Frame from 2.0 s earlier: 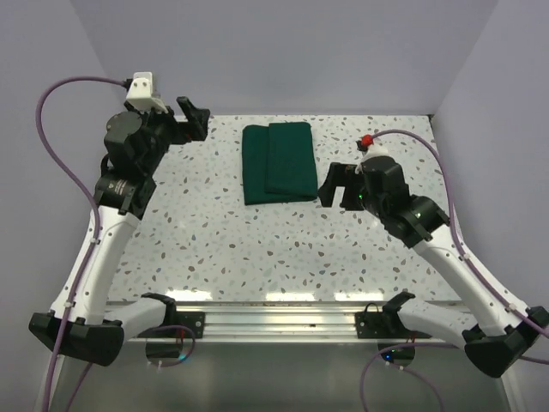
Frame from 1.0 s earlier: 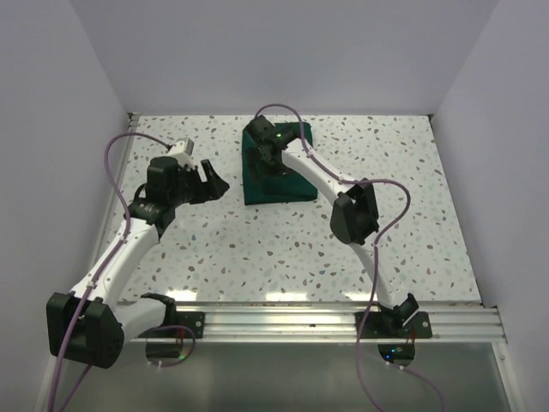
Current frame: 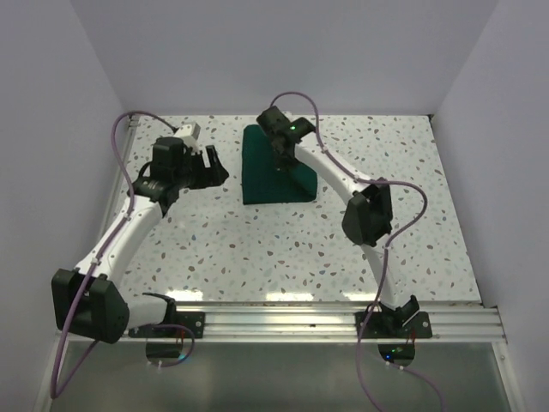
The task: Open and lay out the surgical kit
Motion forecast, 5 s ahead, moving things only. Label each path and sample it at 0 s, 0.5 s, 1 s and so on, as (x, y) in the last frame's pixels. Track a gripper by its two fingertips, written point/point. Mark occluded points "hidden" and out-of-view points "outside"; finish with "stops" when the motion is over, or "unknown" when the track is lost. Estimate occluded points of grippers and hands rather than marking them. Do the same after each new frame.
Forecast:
dark green surgical cloth: (278, 165) (294, 168) (303, 167) (303, 167) (303, 167) (303, 167) (274, 165) stops
robot's left gripper: (206, 176)/(227, 174) (257, 168)/(275, 172) (271, 196)/(288, 203) (279, 190)/(296, 197) (283, 190)/(295, 194) (285, 186)/(285, 186) (165, 167)/(194, 160) (171, 204)/(199, 197) (171, 210)/(198, 202) (169, 215)/(197, 206) (169, 215)/(196, 207)
robot's right gripper: (287, 169)/(289, 168) (336, 194)/(359, 193) (361, 188)/(390, 191) (359, 185)/(389, 188) (359, 186)/(389, 190) (358, 180)/(388, 183) (337, 158)/(366, 163) (344, 135)/(365, 142) (356, 144)/(369, 150) (360, 150)/(363, 151) (362, 152)/(362, 152)

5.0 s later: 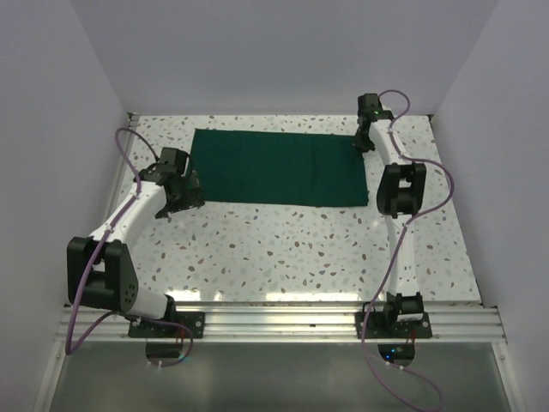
dark green surgical cloth: (275, 167) (275, 167) (275, 167) (274, 168) (269, 204) (268, 225) (269, 225) (269, 225) (269, 225) (275, 217) (276, 215)
robot's left gripper: (169, 215)/(196, 207) (170, 212)/(198, 204) (172, 207)/(200, 200) (171, 202)/(200, 195) (166, 161)/(194, 149) (165, 182)/(193, 168) (180, 166)/(206, 156) (179, 161)/(202, 152) (193, 156)/(204, 151) (198, 151)/(198, 151) (175, 146)/(195, 134)
robot's right gripper: (362, 151)/(362, 151) (365, 142)/(365, 142) (349, 157)/(349, 157) (314, 183)/(314, 183) (358, 257)/(358, 257) (353, 269)/(386, 274) (347, 192)/(374, 202) (357, 171)/(377, 180) (362, 174)/(365, 175) (362, 163)/(362, 163) (363, 151)/(385, 163)

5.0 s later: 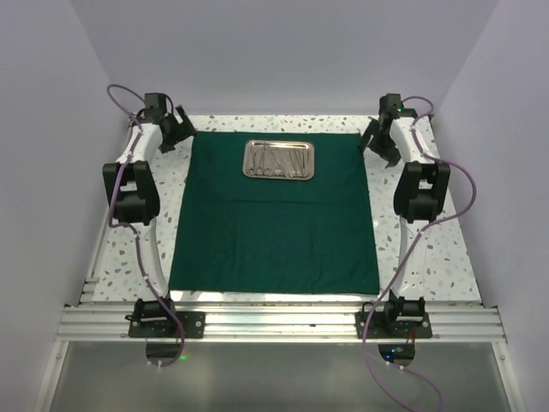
steel instrument tray: (279, 160) (279, 160) (279, 160) (279, 160) (278, 160) (275, 160) (279, 173) (279, 183) (284, 185) (301, 184) (309, 184)
steel tweezers: (304, 162) (304, 162) (304, 162) (304, 162) (303, 163) (300, 165) (304, 176) (304, 187) (309, 187) (325, 184) (329, 184)
steel tweezers: (294, 162) (294, 162) (294, 162) (294, 162) (293, 162) (292, 164) (295, 176) (295, 186) (300, 188) (316, 186) (321, 185)
steel scissors: (254, 163) (254, 163) (254, 163) (254, 163) (253, 163) (251, 161) (253, 175) (254, 185) (259, 190) (275, 191) (283, 191)
steel ring-handled clamp: (262, 163) (262, 163) (262, 163) (262, 163) (262, 163) (260, 162) (263, 176) (263, 185) (267, 190) (284, 190) (291, 191)
robot's left gripper: (176, 148)/(195, 136) (221, 144)/(238, 138) (229, 155)/(244, 150) (236, 159)/(249, 156) (239, 160)/(247, 158) (243, 161)/(244, 161) (243, 176)/(243, 176) (240, 188)/(240, 188) (221, 180)/(236, 178) (190, 172)/(202, 168) (192, 168)/(204, 164)
robot's right gripper: (363, 154)/(385, 166) (316, 139)/(323, 142) (319, 158)/(325, 160) (315, 161)/(321, 163) (312, 162)/(318, 164) (311, 170)/(311, 170) (316, 179)/(316, 179) (312, 193)/(323, 193) (326, 188)/(352, 192) (339, 179)/(358, 185) (330, 193)/(330, 193)

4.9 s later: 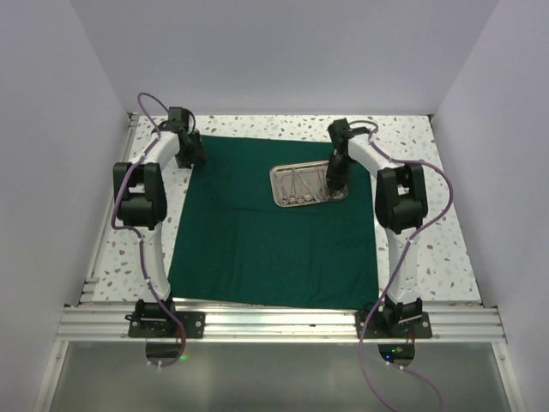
steel tweezers: (330, 184) (319, 185) (322, 185) (324, 185) (326, 186) (329, 187) (331, 190) (336, 224) (338, 250) (338, 256) (338, 256)
robot's left gripper: (192, 167)/(204, 164) (192, 170)/(203, 166) (191, 168)/(203, 164) (200, 174)/(211, 171) (200, 174)/(211, 171) (200, 176)/(211, 173) (201, 173)/(212, 171) (228, 170)/(240, 169) (263, 164)/(274, 163) (229, 190)/(241, 188) (223, 196)/(235, 195)
robot's right gripper: (331, 192)/(333, 192) (315, 197)/(317, 197) (319, 176)/(340, 179) (332, 174)/(338, 175) (331, 179)/(334, 180) (331, 178)/(333, 179) (331, 178)/(332, 178) (336, 205)/(337, 205) (324, 239)/(351, 241) (309, 172)/(327, 174) (315, 172)/(319, 173)

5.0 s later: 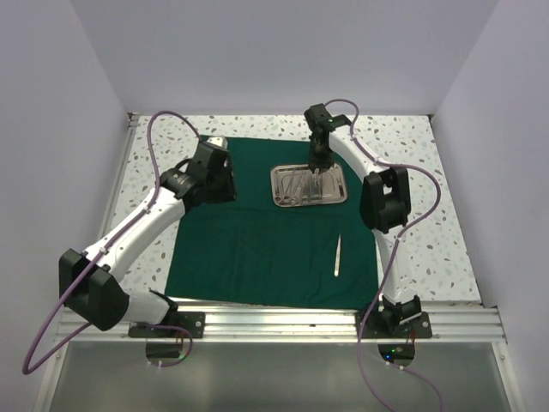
steel tweezers: (318, 186) (318, 187) (320, 187) (327, 201) (332, 234) (333, 255) stops
steel scissors: (282, 191) (282, 191) (282, 191) (282, 191) (282, 191) (282, 191) (282, 191) (282, 191) (275, 183) (236, 225) (221, 252)
robot's left gripper: (223, 196)/(235, 195) (223, 196)/(235, 195) (221, 193)/(233, 192) (234, 180)/(250, 180) (267, 176)/(280, 176) (276, 183)/(288, 184) (278, 188)/(286, 188) (283, 189)/(283, 189) (281, 183)/(281, 183) (235, 216)/(235, 216) (223, 218)/(244, 221)
robot's right gripper: (315, 172)/(319, 173) (315, 179)/(320, 180) (317, 179)/(317, 179) (326, 187)/(326, 187) (335, 250)/(336, 250) (320, 230)/(344, 232) (322, 225)/(346, 227) (325, 222)/(349, 223) (324, 218)/(348, 220) (321, 208)/(345, 210) (321, 208)/(345, 210)

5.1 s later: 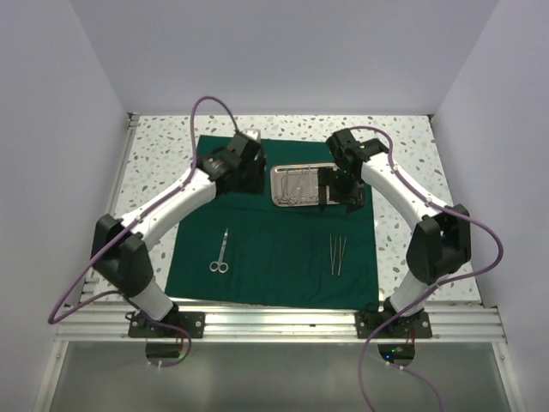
steel ring-handled clamp: (287, 191) (287, 191) (287, 191) (287, 191) (287, 191) (283, 193) (275, 185) (236, 236) (221, 258) stops
robot's left gripper: (240, 187)/(260, 189) (275, 180)/(289, 182) (281, 174)/(294, 176) (280, 172)/(284, 173) (284, 173)/(284, 173) (289, 173)/(289, 173) (282, 157)/(282, 157) (241, 201)/(241, 201) (230, 201)/(246, 204) (278, 163)/(291, 165) (287, 175)/(299, 178)
robot's right gripper: (323, 210)/(346, 212) (333, 211)/(357, 213) (337, 211)/(361, 213) (338, 208)/(362, 211) (334, 204)/(358, 207) (332, 204)/(356, 207) (331, 204)/(354, 207) (331, 207)/(353, 210) (332, 214)/(355, 217) stops

